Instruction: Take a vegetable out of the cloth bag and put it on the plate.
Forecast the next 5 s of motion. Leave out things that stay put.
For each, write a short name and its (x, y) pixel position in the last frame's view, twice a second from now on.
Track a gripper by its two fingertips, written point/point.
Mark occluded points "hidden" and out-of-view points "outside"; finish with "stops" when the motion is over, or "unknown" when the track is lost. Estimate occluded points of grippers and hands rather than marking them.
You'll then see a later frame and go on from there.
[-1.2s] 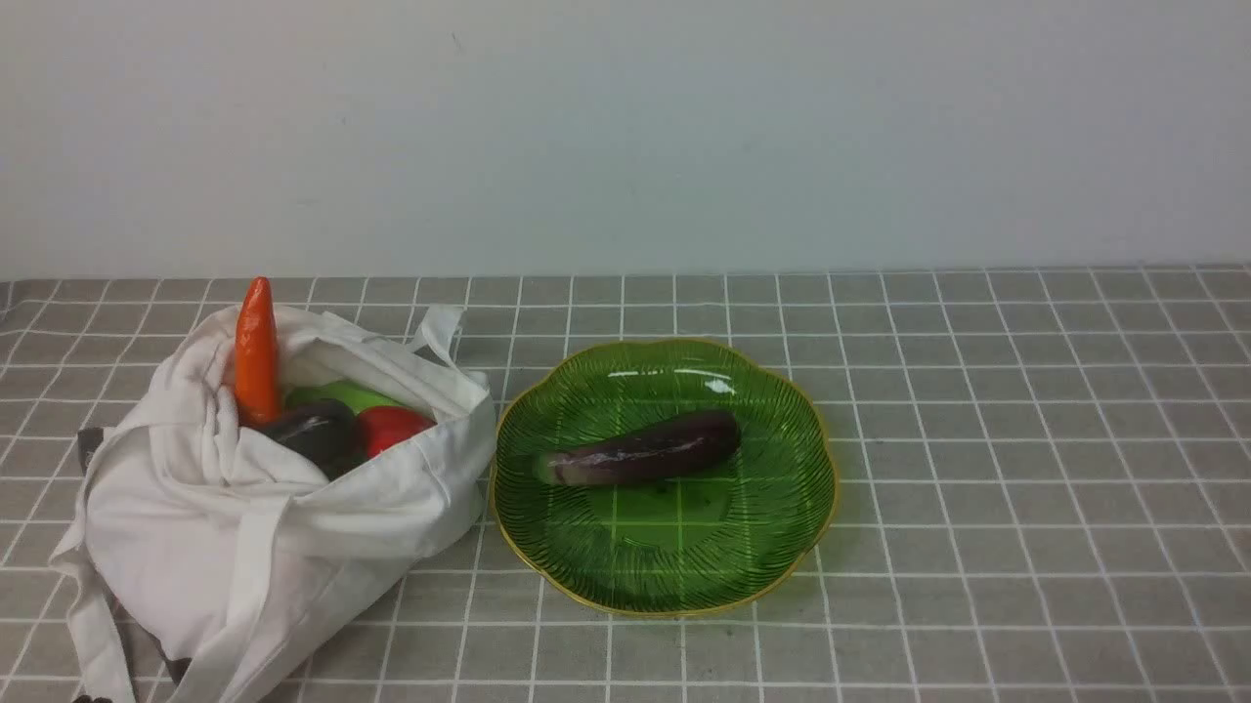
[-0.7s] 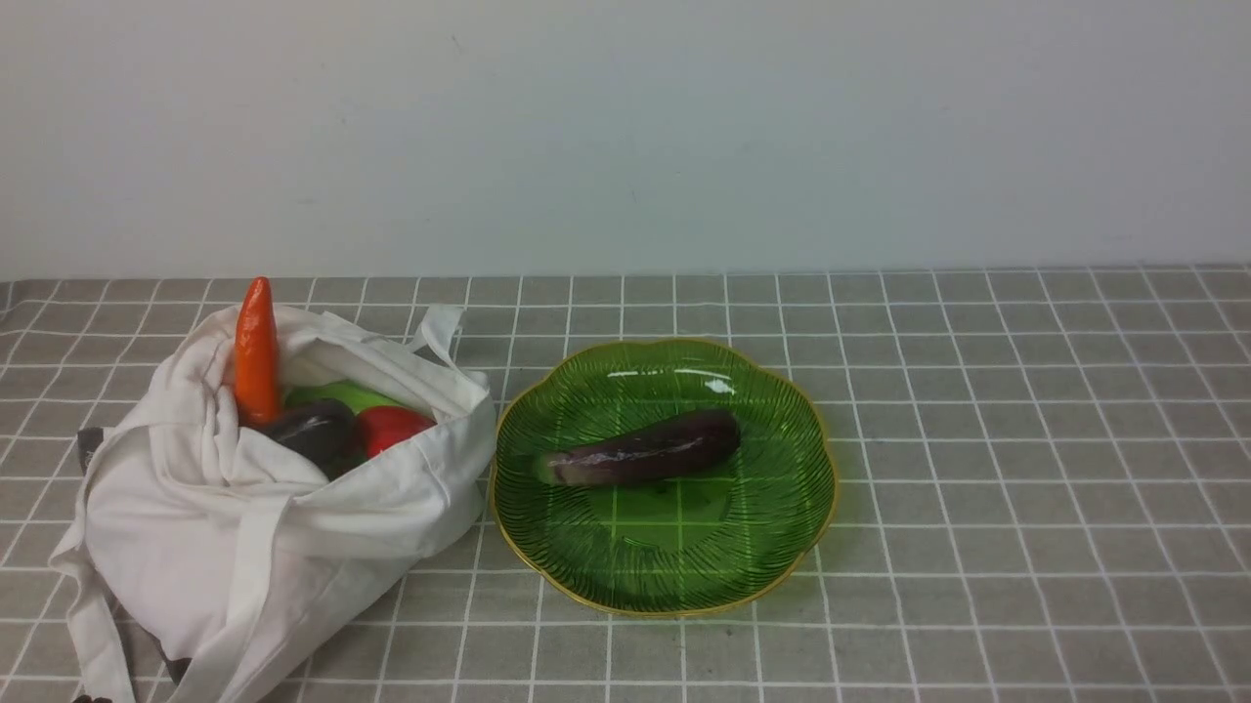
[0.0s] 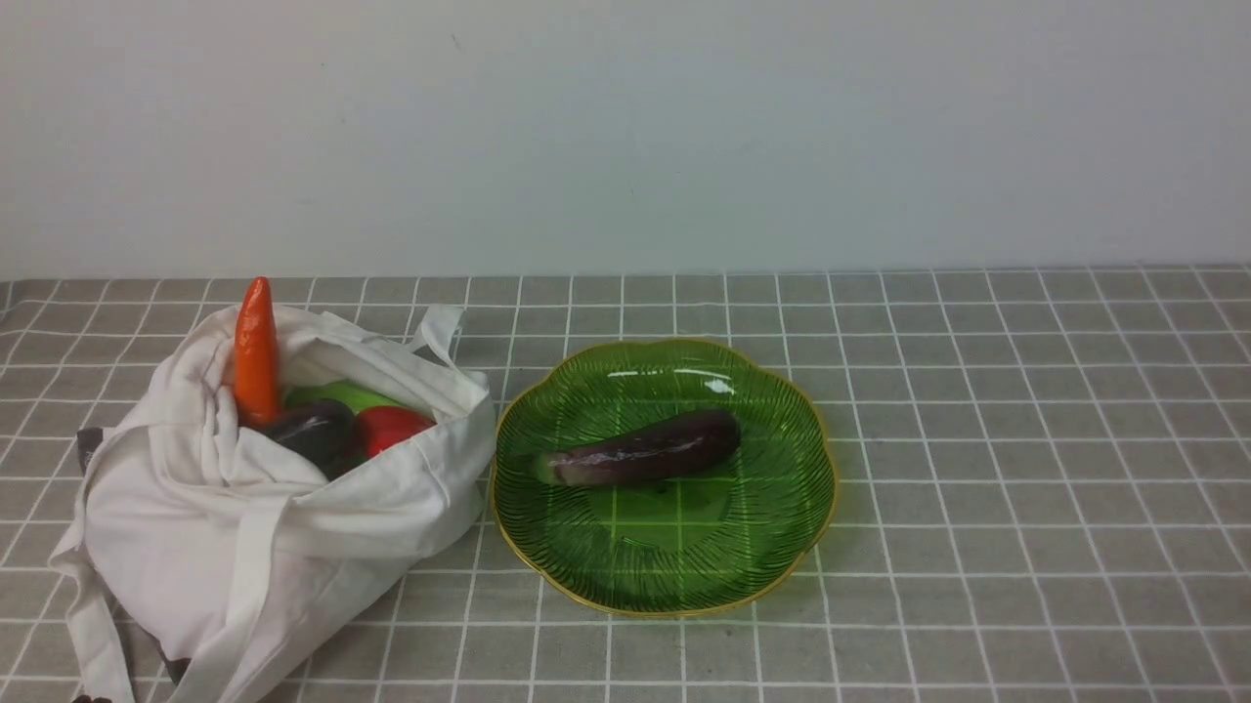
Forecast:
orange carrot with green leaves: (258, 379) (258, 379) (258, 379) (258, 379) (258, 379) (258, 379) (246, 378) (235, 377) (323, 273) (625, 377) (687, 492)
robot's left gripper: outside (118, 668)/(118, 668) outside (136, 376)/(136, 376) (177, 239)/(177, 239) (202, 238)/(233, 241) (222, 284)/(295, 291) (241, 251)/(263, 258) (264, 49)/(291, 52) (658, 232)/(678, 240) (695, 336)/(748, 366)

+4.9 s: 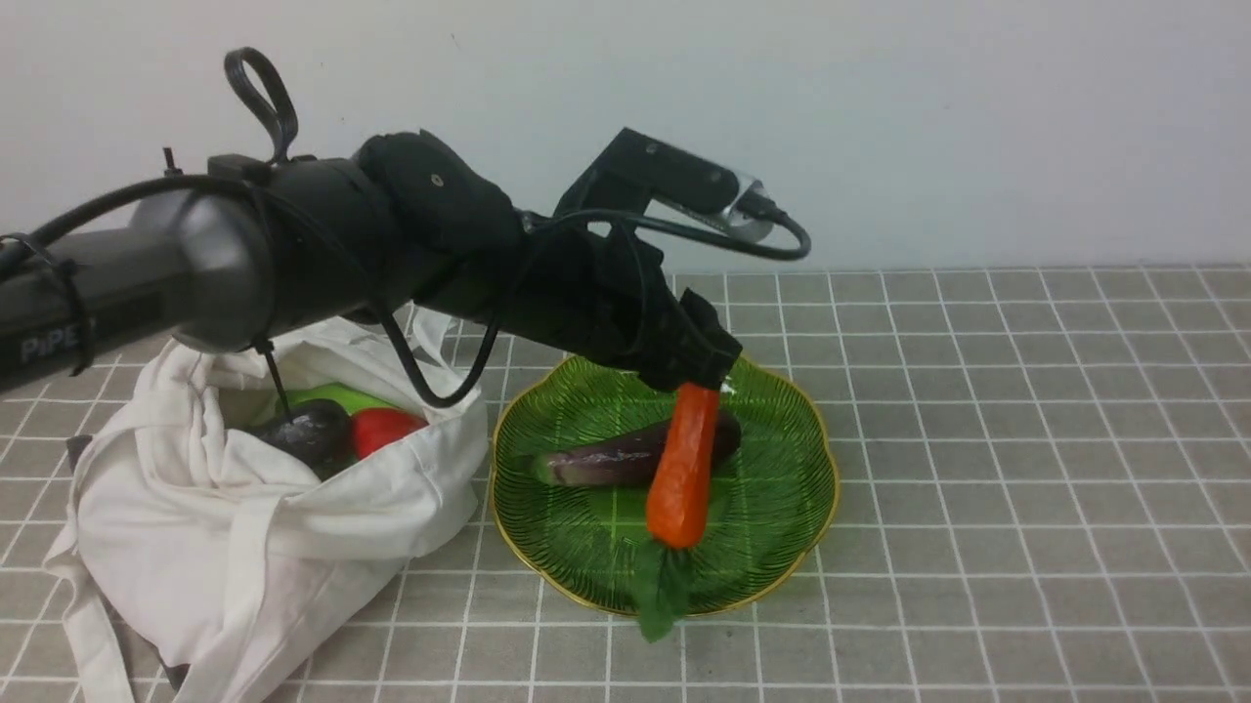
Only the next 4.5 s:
orange carrot with green leaves: (678, 496) (721, 475) stops
robot's left gripper: (702, 337)/(738, 359) (634, 289)/(667, 309) (347, 164)/(347, 164) (32, 380)/(32, 380) outside outside outside stops

